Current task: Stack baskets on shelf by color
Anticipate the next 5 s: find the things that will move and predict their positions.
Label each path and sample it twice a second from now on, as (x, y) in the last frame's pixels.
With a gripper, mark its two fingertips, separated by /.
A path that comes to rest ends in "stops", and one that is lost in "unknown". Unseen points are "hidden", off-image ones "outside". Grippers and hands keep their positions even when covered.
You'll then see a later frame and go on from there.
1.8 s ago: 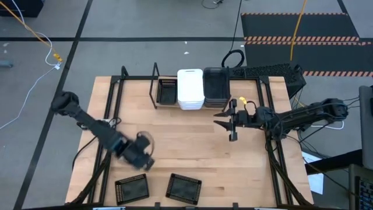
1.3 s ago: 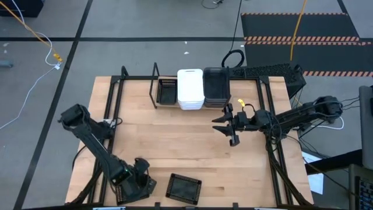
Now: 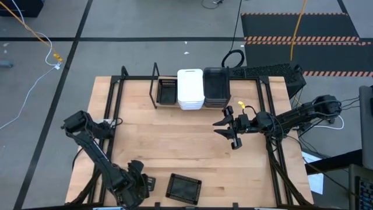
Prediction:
black perforated basket: (132, 189) (130, 188) (130, 183) (139, 160) (154, 112) (163, 84) (165, 87) (167, 89) stops
robot's left gripper: (143, 179)/(147, 180) (145, 179)/(150, 181) (149, 188)/(149, 188) (151, 174)/(151, 175) (161, 122)/(161, 123) (169, 90)/(169, 91) (169, 97)/(169, 97) (171, 99)/(171, 100) (171, 98)/(171, 101) (176, 153)/(173, 156) (173, 175)/(170, 176)

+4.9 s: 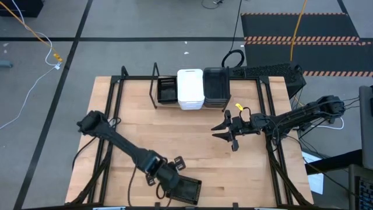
black perforated basket: (184, 188) (184, 189) (186, 188) (189, 178) (183, 141) (169, 101) (167, 95) (166, 89) stops
robot's left gripper: (175, 173)/(171, 175) (173, 176)/(169, 177) (174, 180)/(170, 181) (176, 177)/(175, 178) (177, 160)/(177, 161) (157, 97)/(157, 97) (161, 92)/(161, 92) (163, 97)/(163, 98) (159, 89)/(161, 98) (166, 108)/(167, 114) (149, 108)/(149, 110)
robot's right gripper: (212, 135)/(211, 130) (212, 135)/(211, 130) (212, 136)/(211, 131) (213, 137)/(212, 133) (213, 137)/(212, 133) (213, 137)/(212, 133) (213, 137)/(212, 133) (213, 138)/(212, 133) (213, 138)/(212, 133) (225, 135)/(224, 130) (237, 128)/(236, 123)

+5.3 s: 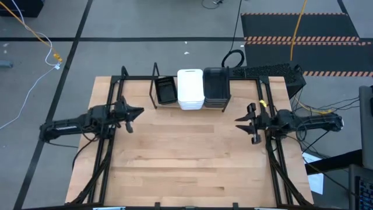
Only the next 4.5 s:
robot's left gripper: (145, 109)/(145, 110) (147, 117)/(148, 118) stops

